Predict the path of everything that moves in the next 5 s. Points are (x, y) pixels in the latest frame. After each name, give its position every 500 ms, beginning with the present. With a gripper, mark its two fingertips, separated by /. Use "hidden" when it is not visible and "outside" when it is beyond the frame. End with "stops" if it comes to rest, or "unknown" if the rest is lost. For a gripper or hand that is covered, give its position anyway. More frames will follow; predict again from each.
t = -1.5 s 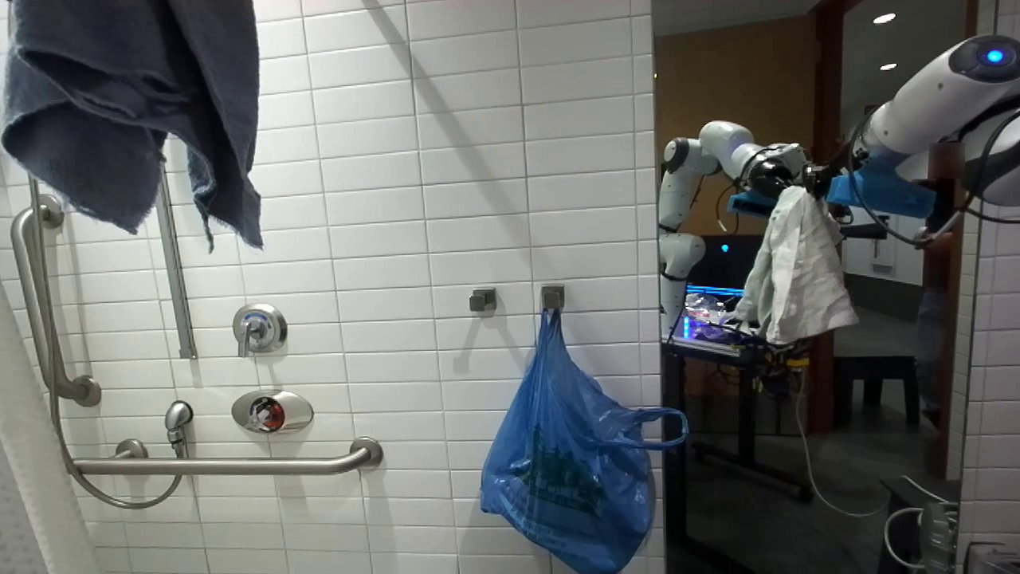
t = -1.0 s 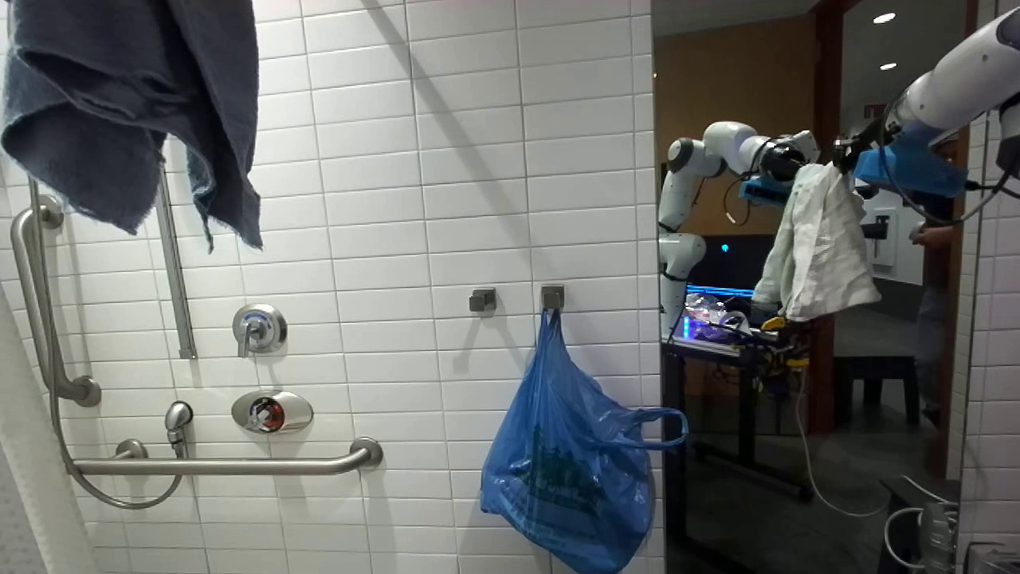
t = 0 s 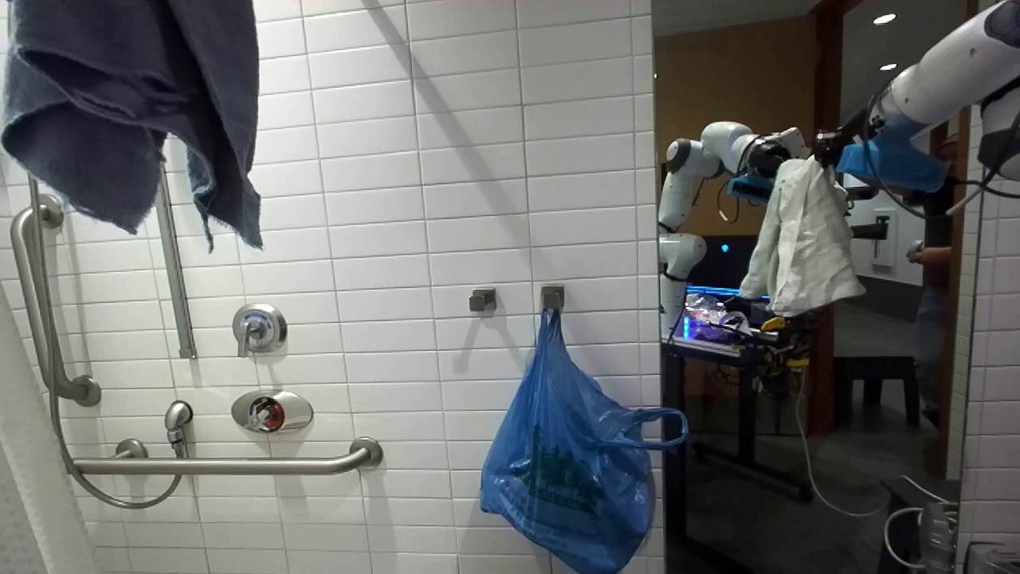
white cloth: (814, 242) (800, 245) (786, 247) (771, 253) (757, 266) (745, 286) (738, 323) (732, 351) (745, 320) (766, 270) (787, 224)
gripper: (820, 169)/(817, 168) (791, 182)/(789, 181) (777, 180)/(774, 179) (776, 180)/(773, 180) (764, 190)/(761, 190) (743, 225)/(741, 224) (733, 278)/(730, 277) (739, 289)/(736, 288) (751, 259)/(749, 258) (774, 204)/(772, 203) (799, 145)/(797, 144)

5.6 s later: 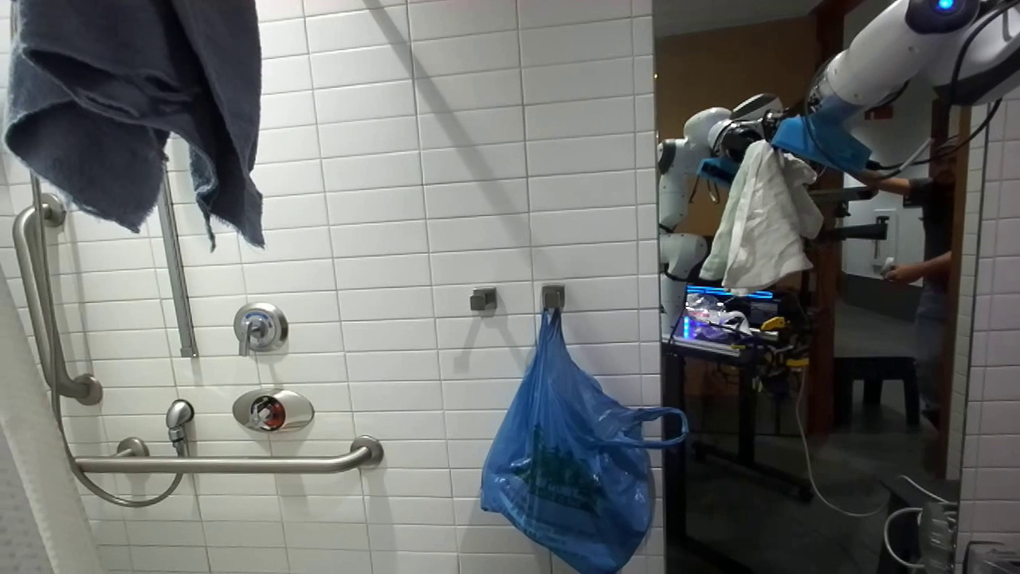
white cloth: (770, 220) (762, 236) (739, 279) (716, 351) (727, 324) (741, 290) (755, 257) (752, 237) (749, 218) (746, 199) (742, 199)
gripper: (771, 154)/(768, 153) (759, 172)/(756, 171) (736, 217)/(734, 216) (716, 291)/(714, 290) (729, 292)/(726, 292) (750, 258)/(747, 257) (763, 191)/(761, 190) (763, 142)/(760, 141) (753, 132)/(750, 131) stops

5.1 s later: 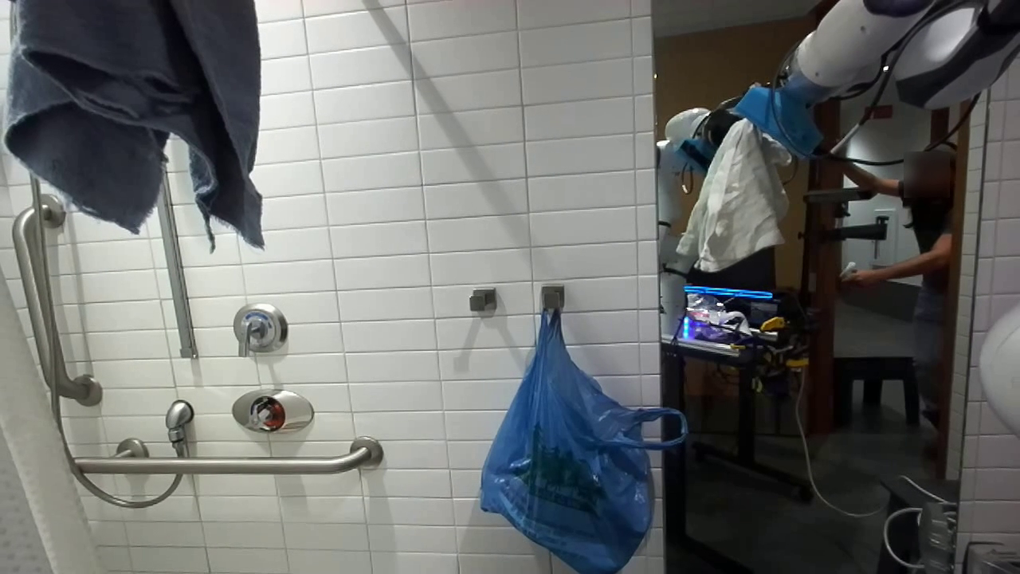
white cloth: (741, 199) (739, 200) (737, 211) (731, 244) (723, 297) (714, 351) (712, 346) (711, 327) (724, 287) (756, 213) (761, 160)
gripper: (753, 132)/(751, 130) (752, 134)/(750, 133) (749, 143)/(747, 142) (740, 186)/(738, 185) (730, 262)/(728, 261) (719, 308)/(717, 307) (719, 304)/(717, 303) (721, 278)/(719, 277) (738, 232)/(736, 230) (774, 151)/(772, 149) (772, 79)/(770, 77)

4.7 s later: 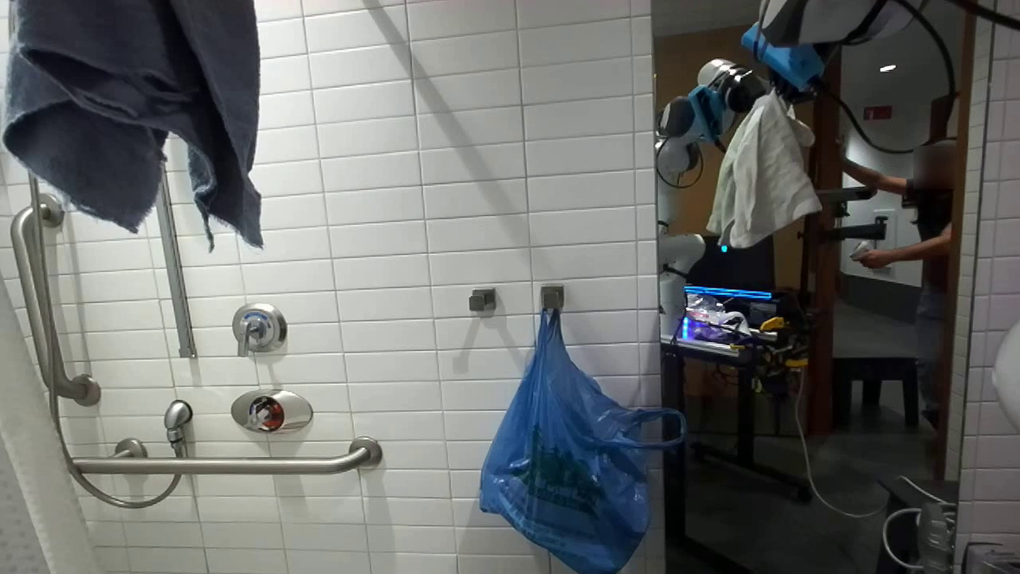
white cloth: (773, 174) (750, 148) (726, 122) (704, 98) (693, 106) (687, 121) (678, 144) (667, 194) (660, 238) (657, 254) (671, 232)
gripper: (780, 112)/(779, 110) (755, 54)/(753, 52) (727, 30)/(725, 28) (712, 31)/(710, 30) (700, 41)/(698, 40) (693, 56)/(691, 54) (683, 85)/(681, 84) (672, 139)/(670, 138) (668, 190)/(666, 189) (669, 200)/(666, 199) (674, 183)/(672, 182)

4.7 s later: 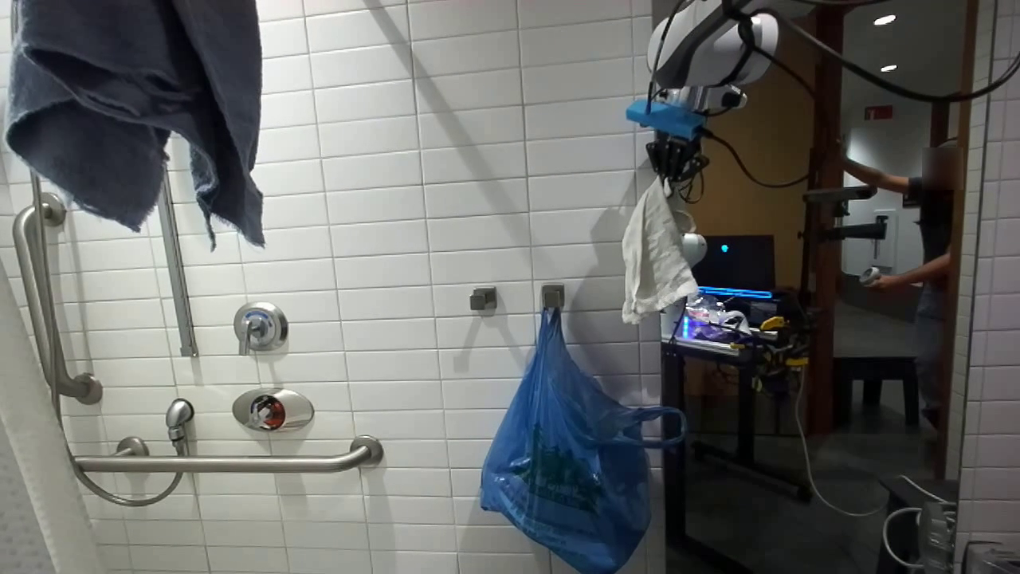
white cloth: (657, 255) (683, 213) (709, 170) (727, 172) (744, 181) (741, 202) (734, 229) (724, 253) (725, 244) (728, 206) (724, 204)
gripper: (669, 198)/(667, 197) (685, 156)/(683, 155) (720, 107)/(718, 106) (755, 89)/(752, 88) (750, 113)/(747, 113) (746, 139)/(744, 138) (738, 170)/(735, 170) (731, 194)/(729, 194) (733, 181)/(731, 181) (734, 142)/(732, 141) (734, 135)/(732, 134)

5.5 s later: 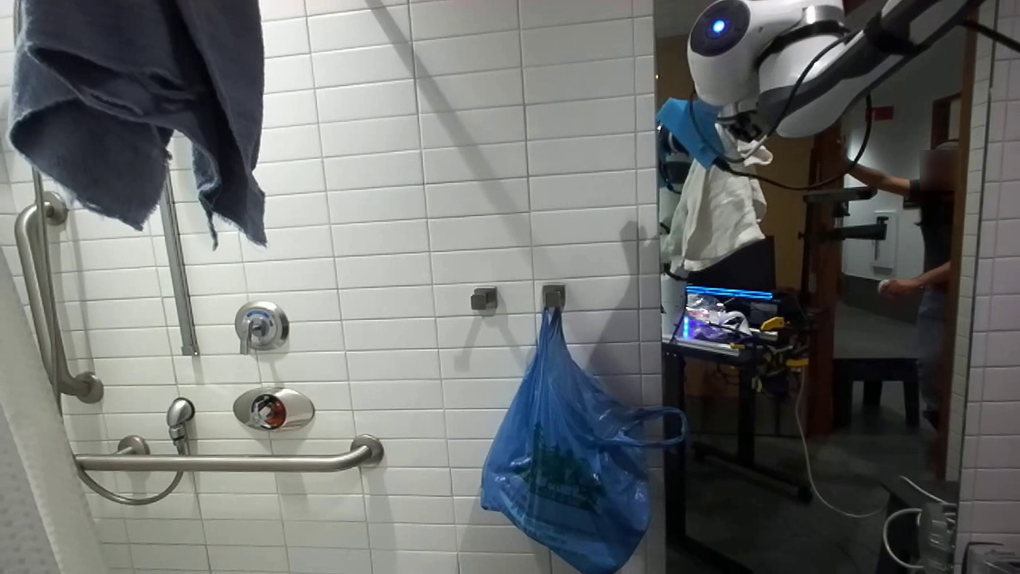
white cloth: (724, 203) (742, 164) (755, 143) (751, 147) (737, 162) (723, 177) (712, 212) (702, 251) (693, 296) (689, 299) (687, 287)
gripper: (735, 133)/(734, 131) (754, 88)/(753, 87) (765, 66)/(764, 64) (763, 66)/(761, 64) (750, 67)/(748, 65) (731, 94)/(729, 93) (714, 154)/(712, 153) (704, 189)/(701, 188) (690, 237)/(687, 236) (685, 249)/(683, 248) (688, 231)/(686, 230)

